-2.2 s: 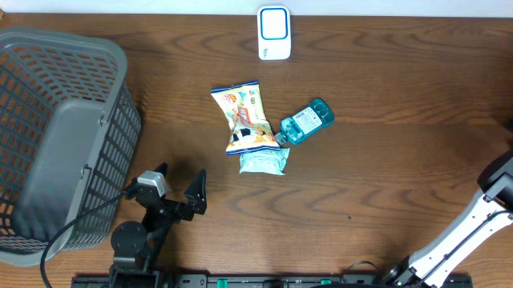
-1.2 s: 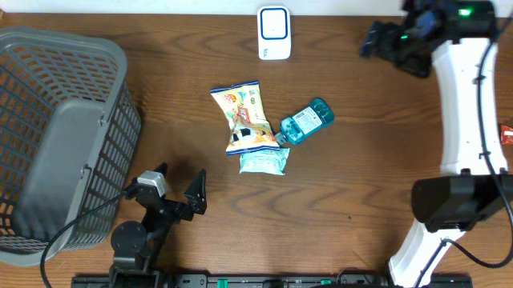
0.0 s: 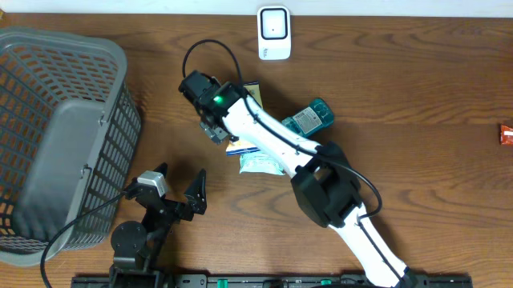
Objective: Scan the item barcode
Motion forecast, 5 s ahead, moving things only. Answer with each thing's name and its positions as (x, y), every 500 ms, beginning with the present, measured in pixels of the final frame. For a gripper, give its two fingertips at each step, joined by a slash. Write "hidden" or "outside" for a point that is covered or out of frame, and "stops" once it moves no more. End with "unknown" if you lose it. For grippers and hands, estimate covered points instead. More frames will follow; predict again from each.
yellow snack bag: (245, 118) (250, 121) (260, 114) (261, 124) (280, 165) (292, 188) (300, 195) (311, 202) (311, 202) (311, 202) (311, 196)
robot's right gripper: (221, 128)/(248, 105) (252, 127)/(252, 127) (246, 121)/(246, 121) (252, 117)/(252, 117) (279, 168)/(279, 168) (290, 199)/(290, 199) (290, 199)/(290, 199) (308, 205)/(308, 205) (307, 201)/(307, 201) stops

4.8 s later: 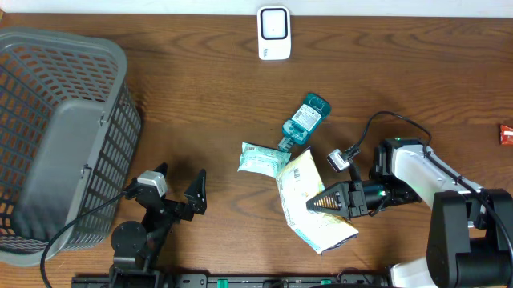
yellow snack bag: (311, 202) (319, 150) (328, 78) (318, 45) (312, 35) (368, 55) (439, 81) (482, 120) (488, 122) stops
robot's right gripper: (308, 205)/(308, 205) (308, 146)/(308, 146) (323, 82)/(323, 82) (309, 47)/(309, 47) (295, 39)/(295, 39) (314, 43)/(314, 43) (421, 72)/(421, 72) (492, 112)/(510, 125) (498, 52)/outside (318, 57)/(354, 71) (257, 161)/(278, 146)

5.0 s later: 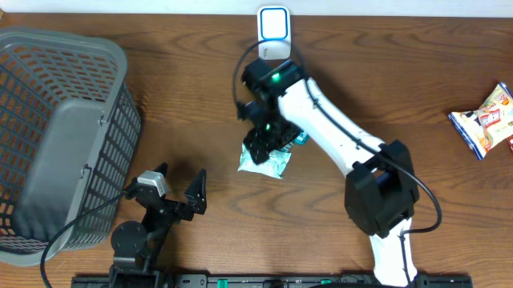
pale teal wipes packet: (264, 160) (264, 160) (272, 158) (279, 148) (283, 153) (281, 161) (279, 170) stops
robot's right gripper: (257, 161)/(278, 146) (264, 162)/(267, 157) (271, 162)/(273, 162) (271, 148)/(273, 150) (266, 163)/(292, 151) (279, 157)/(279, 157) (278, 180)/(278, 180) (279, 137)/(279, 137) (288, 169)/(288, 169) (304, 149)/(304, 149) (349, 145)/(357, 149)

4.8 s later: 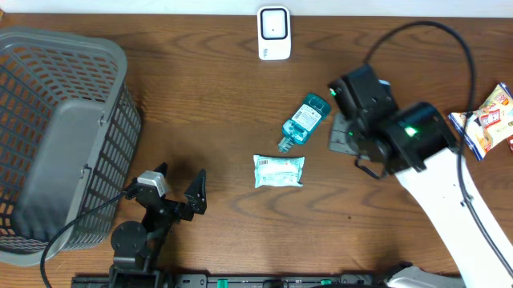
pale teal wipes packet: (278, 171) (278, 171) (278, 171) (278, 171) (274, 172) (271, 174) (269, 172) (268, 170) (281, 172) (299, 175) (305, 177)
robot's right gripper: (352, 136)/(354, 136) (302, 151)/(329, 163) (291, 149)/(320, 169) (274, 155)/(300, 179) (268, 160)/(290, 179) (279, 156)/(307, 165) (281, 161)/(300, 179) (278, 165)/(278, 165) (306, 153)/(306, 153) (311, 158)/(311, 158) (308, 169)/(308, 169)

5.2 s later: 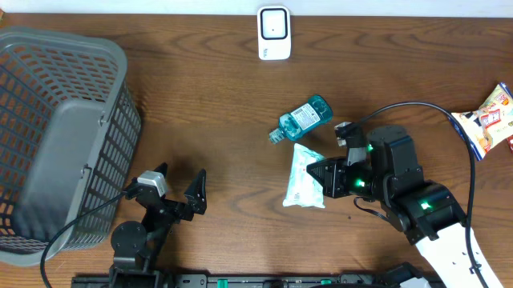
pale teal wipes packet: (305, 178) (324, 104) (301, 39) (288, 20) (277, 15) (277, 23) (277, 31) (293, 78) (293, 79) (293, 79) (301, 86)
robot's right gripper: (310, 167)/(310, 167) (327, 99)/(327, 99) (299, 39)/(299, 39) (276, 7)/(276, 7) (266, 12)/(266, 12) (259, 33)/(259, 33) (267, 28)/(267, 28) (383, 25)/(388, 23) (286, 74)/(312, 67) (287, 68)/(314, 84) (299, 81)/(299, 81)

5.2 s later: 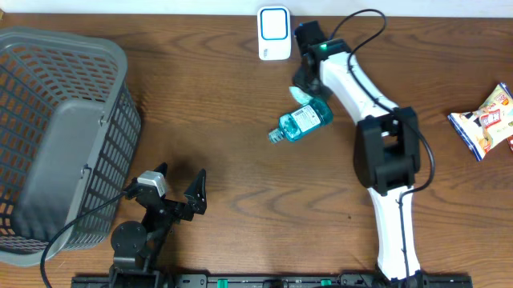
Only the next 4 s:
pale teal wipes packet: (306, 90) (447, 122) stops
blue mouthwash bottle: (303, 121) (305, 134) (305, 134) (305, 134) (305, 134) (304, 133) (302, 133) (296, 126) (282, 117)
robot's right gripper: (315, 90)/(315, 90) (467, 115)/(467, 115) (503, 130)/(504, 130) (414, 66)/(440, 80) (276, 97)/(305, 82) (274, 113)/(290, 104) (280, 112)/(286, 109) (274, 99)/(280, 96) (274, 90)/(281, 87)

